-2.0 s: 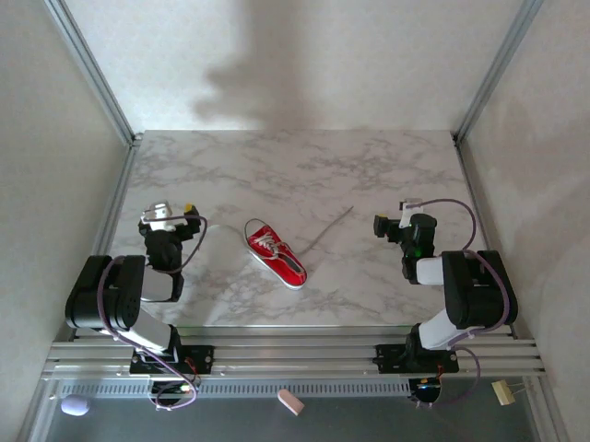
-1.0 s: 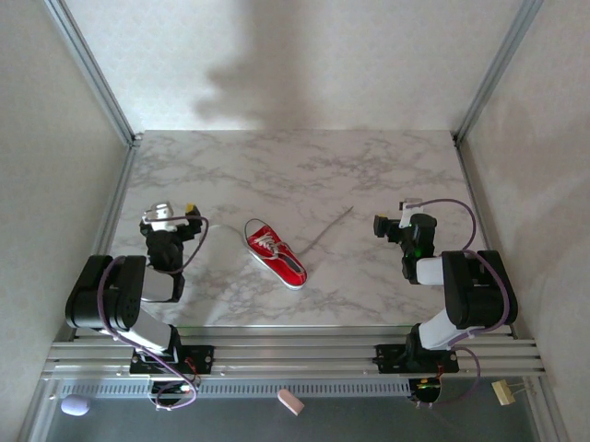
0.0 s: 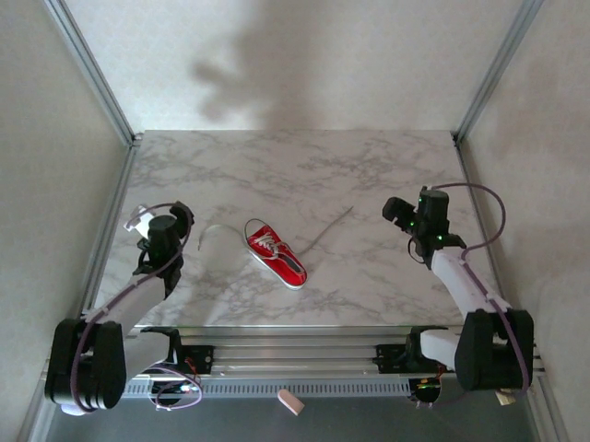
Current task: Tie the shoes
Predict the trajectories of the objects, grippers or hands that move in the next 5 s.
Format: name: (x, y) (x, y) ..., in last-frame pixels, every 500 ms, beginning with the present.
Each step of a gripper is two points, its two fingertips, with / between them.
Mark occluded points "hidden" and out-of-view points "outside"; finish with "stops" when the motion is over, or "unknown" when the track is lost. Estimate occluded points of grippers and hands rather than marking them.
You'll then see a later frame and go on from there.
robot's left gripper: (152, 229)/(174, 206) (177, 223)/(202, 204) (188, 229)/(214, 212) (191, 231)/(217, 215) (196, 233)/(220, 214) (199, 235)/(218, 213) (210, 234)/(224, 215) (211, 232)/(222, 219) (212, 228)/(212, 228) (206, 187)/(206, 187) (228, 230)/(228, 230)
robot's right gripper: (392, 205)/(415, 219) (348, 204)/(368, 209) (340, 207)/(353, 210) (335, 210)/(346, 213) (341, 212)/(341, 212) (344, 202)/(344, 202) (350, 206)/(351, 206) (352, 214)/(353, 214) (355, 212)/(356, 213) (351, 191)/(352, 191) (328, 224)/(328, 224)

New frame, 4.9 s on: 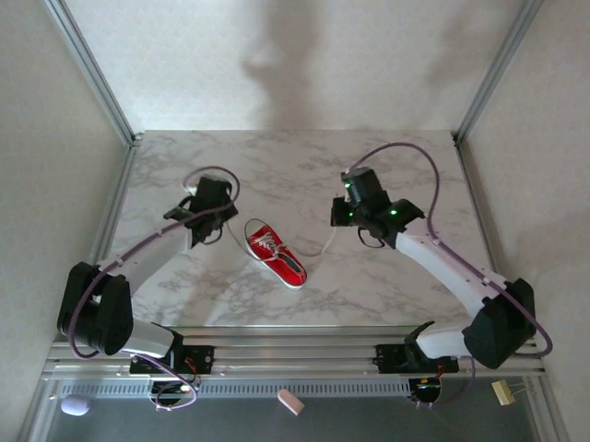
white shoelace: (276, 241) (276, 256) (277, 259) (283, 256) (288, 254) (287, 253) (288, 253) (287, 254) (283, 245) (282, 235) (285, 226)
robot's left gripper: (222, 206)/(222, 206) (238, 243)/(238, 243) (245, 253)/(245, 253) (255, 242)/(255, 242) (263, 234)/(263, 234) (252, 248)/(252, 248) (255, 270)/(255, 270) (263, 272)/(263, 272) (239, 237)/(239, 237) (220, 202)/(220, 202) (212, 181)/(212, 181)
robot's right gripper: (337, 208)/(338, 208) (320, 256)/(320, 256) (322, 262)/(323, 262) (322, 261)/(323, 261) (333, 255)/(333, 255) (342, 235)/(343, 235) (348, 230)/(349, 230) (352, 231)/(353, 231) (342, 217)/(342, 217) (330, 188)/(331, 188) (325, 173)/(326, 173)

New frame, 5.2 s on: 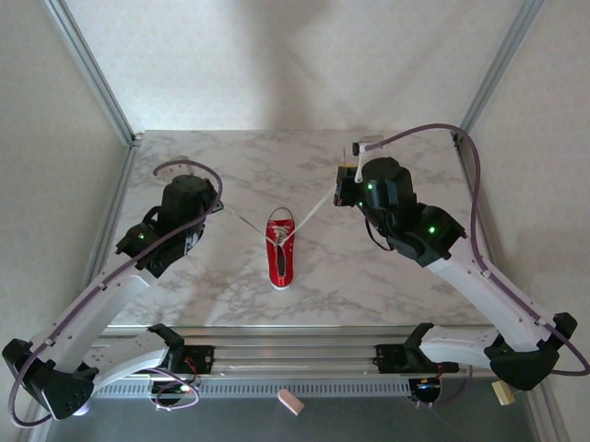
white shoelace: (286, 222) (281, 223) (287, 226) (296, 230) (301, 236) (301, 244) stops
robot's left gripper: (202, 182)/(202, 182) (226, 175)/(226, 175) (270, 189)/(270, 189) (308, 211)/(316, 218) (273, 197)/(287, 202) (263, 227)/(278, 225) (267, 240)/(279, 238) (273, 244)/(277, 243) (270, 238)/(280, 238) (271, 234)/(281, 234) (275, 234)/(283, 234)
robot's right gripper: (343, 167)/(343, 167) (310, 183)/(311, 183) (320, 193)/(320, 193) (329, 201)/(330, 201) (332, 201)/(333, 200) (336, 209)/(336, 209) stops

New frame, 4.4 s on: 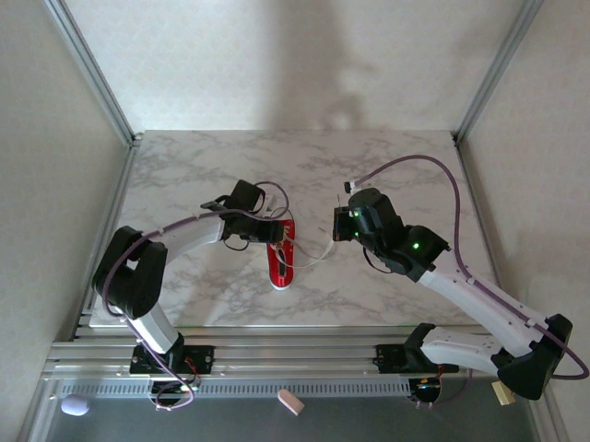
robot's right gripper: (339, 211)/(339, 211) (339, 211)/(340, 211) (339, 211)/(340, 211) (339, 212)/(339, 211) (321, 191)/(322, 191) (295, 177)/(295, 177) (295, 191)/(307, 190) (332, 235)/(340, 236) (324, 242)/(333, 242) (329, 241)/(329, 241) (317, 246)/(318, 246)

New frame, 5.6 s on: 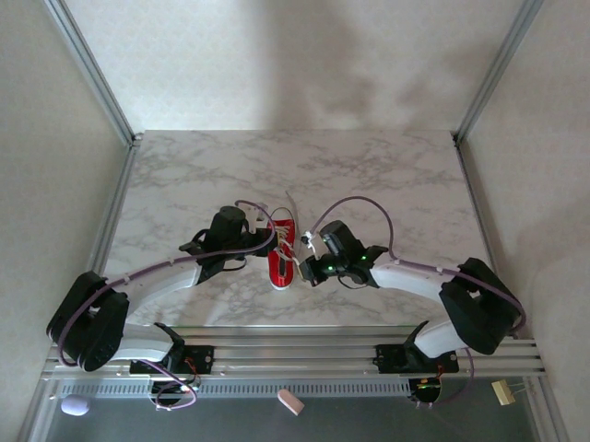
robot's left gripper: (278, 236)/(278, 236) (278, 240)/(278, 240) (279, 239)/(279, 239) (278, 244)/(278, 244) (276, 240)/(280, 240) (264, 230)/(277, 230) (270, 226)/(281, 225) (277, 231)/(278, 231) (276, 225)/(276, 225) (271, 223)/(271, 223) (267, 227)/(267, 227)
robot's right gripper: (300, 270)/(300, 270) (290, 263)/(290, 263) (286, 259)/(286, 259) (282, 252)/(283, 252) (280, 252)/(281, 252) (279, 248)/(279, 248) (280, 249)/(280, 249) (280, 249)/(280, 249) (290, 253)/(297, 250) (313, 230)/(319, 230) (300, 237)/(306, 236)

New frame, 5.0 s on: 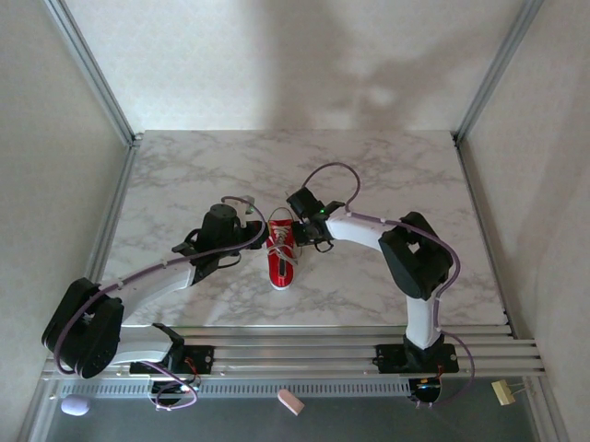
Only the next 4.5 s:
white shoelace: (284, 239) (284, 239) (284, 239) (284, 240) (285, 243) (285, 243) (283, 243) (276, 242) (270, 243) (267, 245)
robot's left gripper: (267, 226)/(267, 226) (267, 228)/(267, 228) (265, 228)/(265, 228) (263, 229)/(263, 229) (260, 229)/(260, 229) (258, 229)/(258, 229) (229, 223)/(229, 223) (185, 229)/(185, 229) (154, 243)/(154, 243) (136, 253)/(136, 253)
robot's right gripper: (300, 237)/(306, 236) (297, 235)/(303, 234) (298, 236)/(303, 235) (302, 237)/(303, 236) (323, 241)/(323, 241) (331, 247)/(332, 247) (342, 243)/(343, 243) (351, 240)/(352, 240) stops

